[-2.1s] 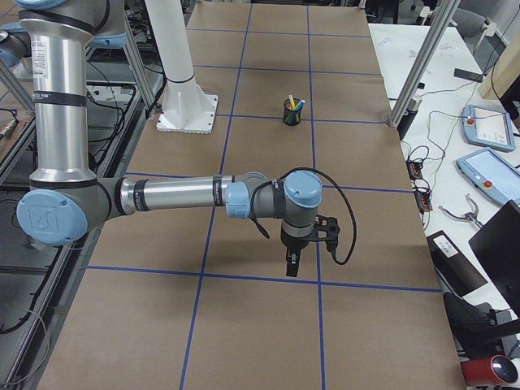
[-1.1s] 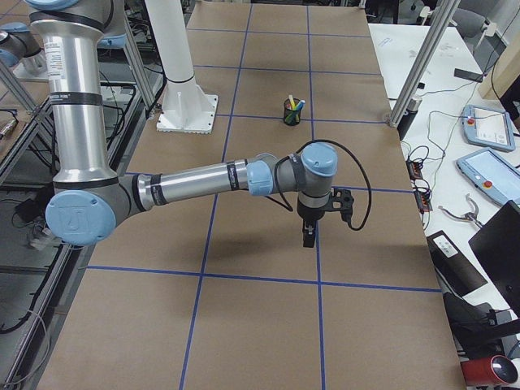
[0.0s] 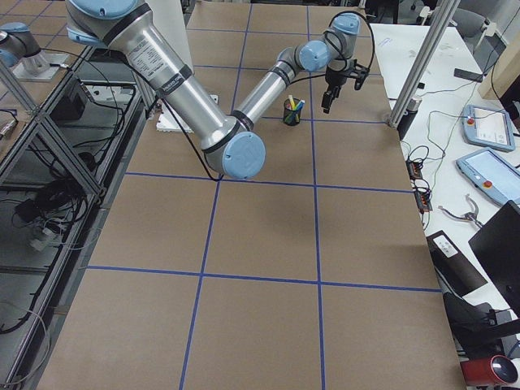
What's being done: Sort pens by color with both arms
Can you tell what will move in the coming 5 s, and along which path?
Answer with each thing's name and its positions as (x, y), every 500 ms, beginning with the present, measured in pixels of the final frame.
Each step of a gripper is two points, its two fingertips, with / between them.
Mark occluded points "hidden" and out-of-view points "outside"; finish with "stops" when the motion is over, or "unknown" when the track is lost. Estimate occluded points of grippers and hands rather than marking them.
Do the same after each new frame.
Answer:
robot's left gripper: outside/(319, 2) (321, 4)/(320, 12) (318, 13)/(317, 21) (312, 28)/(313, 35) (310, 33)/(311, 40) (309, 33)/(311, 40) (309, 33)/(311, 40) (309, 33)/(310, 40) (308, 35)/(309, 42) (307, 36)/(309, 43) (305, 41)/(308, 49)
robot's right gripper: (336, 99)/(327, 114) (323, 86)/(315, 96) (324, 87)/(320, 97) (314, 91)/(312, 101) (306, 98)/(304, 107) (304, 100)/(302, 108) (302, 103)/(300, 111) (299, 106)/(297, 113) (298, 107)/(297, 111) stops

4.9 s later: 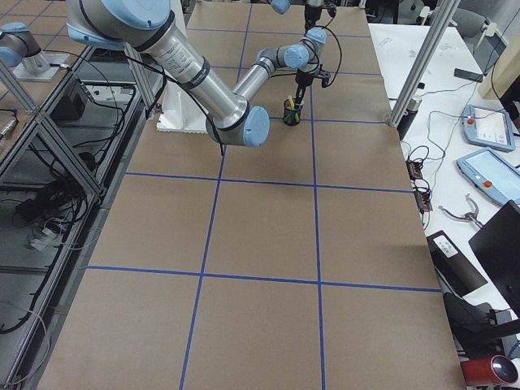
blue marker: (296, 110) (296, 110) (295, 109) (294, 109) (293, 106) (293, 101) (305, 108) (312, 119) (310, 139) (306, 145) (302, 151)
robot's left gripper: (306, 40)/(309, 47) (304, 44)/(308, 51) (304, 47)/(308, 55) (304, 48)/(308, 55) (304, 48)/(309, 55) (301, 53)/(308, 61) (296, 65)/(303, 74) (296, 78)/(306, 86) (289, 96)/(301, 103) (282, 101)/(293, 109) (276, 105)/(285, 112)
robot's right gripper: (297, 105)/(296, 109) (297, 105)/(297, 107) (298, 107)/(298, 109) (298, 104)/(298, 106) (297, 99)/(296, 101) (297, 91)/(297, 93) (309, 90)/(308, 93) (322, 106)/(322, 108) (317, 131)/(317, 134) (319, 151)/(318, 154) (312, 147)/(311, 150)

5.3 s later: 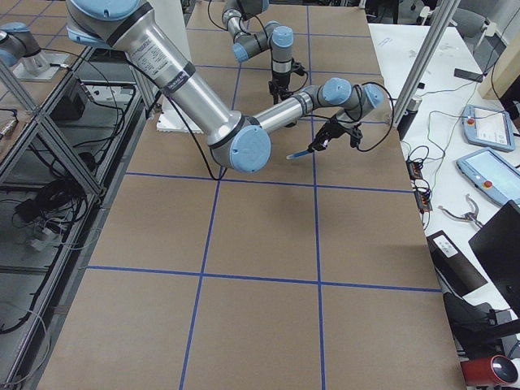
blue marker: (300, 154) (303, 163) (305, 169) stops
white marker with red cap: hidden hidden hidden hidden hidden hidden hidden hidden (314, 123) (309, 137) (303, 148)
robot's left gripper: (276, 105)/(283, 110) (277, 105)/(283, 109) (278, 105)/(283, 109) (279, 106)/(282, 108) (279, 103)/(281, 104) (276, 90)/(278, 91) (282, 81)/(284, 83) (304, 93)/(306, 94) (308, 115)/(310, 116) (301, 127)/(303, 128) (295, 122)/(301, 128)
robot's right gripper: (308, 148)/(308, 151) (302, 152)/(301, 155) (301, 148)/(301, 153) (316, 140)/(314, 151) (326, 131)/(321, 146) (334, 123)/(328, 140) (339, 126)/(334, 143) (339, 128)/(334, 144) (335, 129)/(330, 147) (338, 132)/(334, 150) (340, 133)/(336, 151)

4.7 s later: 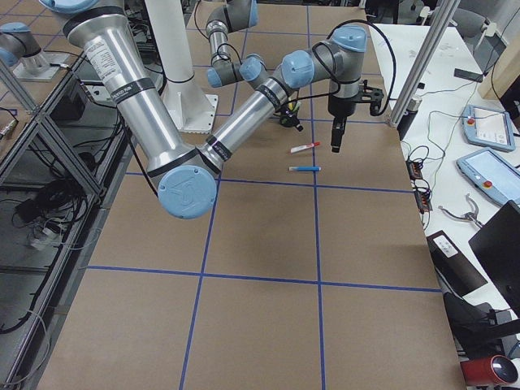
robot's left gripper: (298, 126)/(301, 130) (295, 116)/(300, 122) (297, 91)/(300, 98) (303, 66)/(306, 73) (305, 50)/(307, 59) (311, 33)/(312, 42) (312, 21)/(312, 30) (308, 18)/(308, 27) stops
robot's right gripper: (339, 133)/(336, 152) (340, 132)/(336, 150) (337, 124)/(332, 144) (336, 122)/(330, 141) (332, 99)/(326, 116) (315, 90)/(310, 101) (304, 90)/(301, 99) (306, 92)/(305, 100) (302, 99)/(301, 106) (298, 104)/(298, 110) (297, 104)/(297, 109)

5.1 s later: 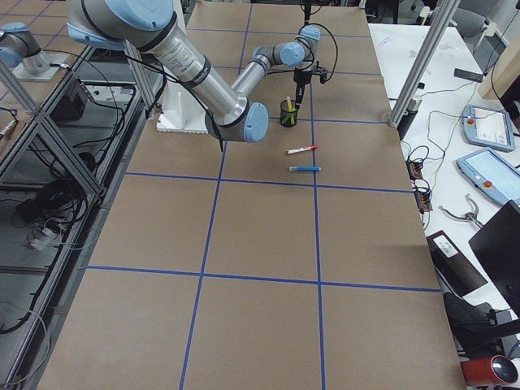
green marker: (291, 113) (291, 113) (291, 113) (291, 113) (291, 112) (292, 111) (294, 112) (298, 114) (301, 118) stops
robot's left gripper: (306, 16)/(305, 25) (306, 16)/(305, 25) (305, 16)/(305, 25) (305, 16)/(304, 25) (304, 16)/(304, 25) (304, 16)/(303, 25) (304, 16)/(303, 25) (308, 17)/(308, 25) (309, 34)/(313, 40) (297, 65)/(302, 69) (284, 88)/(291, 90)
robot's right gripper: (297, 105)/(297, 109) (297, 104)/(297, 108) (298, 104)/(298, 108) (298, 104)/(298, 106) (299, 104)/(299, 106) (299, 101)/(299, 103) (300, 95)/(300, 97) (310, 87)/(310, 89) (312, 109)/(311, 110) (317, 120)/(317, 123) (320, 119)/(320, 122)

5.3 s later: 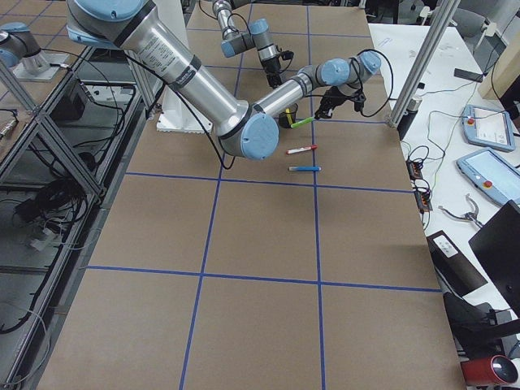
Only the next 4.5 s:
green marker: (303, 122) (301, 125) (299, 128) (299, 132) (301, 136) stops
yellow marker: (288, 111) (288, 111) (288, 111) (288, 111) (288, 111) hidden hidden hidden hidden (287, 100)
robot's left gripper: (279, 95)/(286, 96) (277, 98)/(284, 98) (278, 101)/(284, 101) (280, 101)/(284, 102) (281, 101)/(285, 101) (283, 100)/(287, 100) (284, 101)/(286, 101) (284, 100)/(286, 100) (284, 96)/(286, 96) (283, 85)/(284, 85)
robot's right gripper: (316, 115)/(316, 118) (314, 121)/(314, 124) (310, 122)/(310, 125) (309, 122)/(310, 126) (315, 118)/(316, 127) (334, 132)/(334, 144) (349, 143)/(348, 156) (348, 150)/(345, 165) (351, 157)/(346, 172) (351, 159)/(346, 174)

